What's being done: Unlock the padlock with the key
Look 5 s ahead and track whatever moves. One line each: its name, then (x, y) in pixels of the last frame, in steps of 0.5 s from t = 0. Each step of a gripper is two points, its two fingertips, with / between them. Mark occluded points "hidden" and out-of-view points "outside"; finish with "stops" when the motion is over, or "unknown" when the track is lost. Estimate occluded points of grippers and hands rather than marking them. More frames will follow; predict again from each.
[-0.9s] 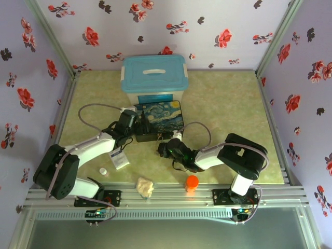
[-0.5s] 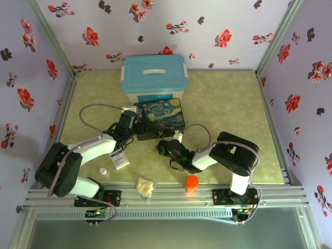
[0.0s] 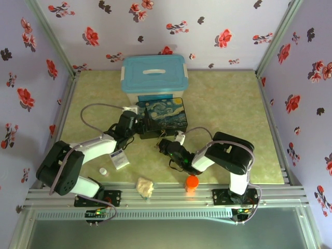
brass padlock with key: (160, 141) (164, 139) (165, 137) (167, 134) (175, 134) (180, 138) (183, 140) (194, 144) (195, 146) (197, 147) (198, 148)
robot's left gripper: (138, 122)/(146, 122) (141, 121)/(149, 121) (142, 121)/(149, 122) (141, 122)/(148, 123) (140, 122)/(147, 123) (136, 123)/(144, 124) (131, 121)/(141, 122) (127, 121)/(140, 121) (121, 118)/(135, 118) (88, 119)/(108, 114) (85, 119)/(104, 115)
robot's right gripper: (162, 140)/(163, 141) (165, 138)/(166, 138) (167, 137)/(168, 137) (169, 130)/(170, 130) (176, 131)/(176, 131) (182, 136)/(182, 136) (183, 139)/(183, 139) (195, 145)/(198, 146) (199, 145)/(208, 146) (211, 118)/(231, 119) (230, 119)/(248, 123)

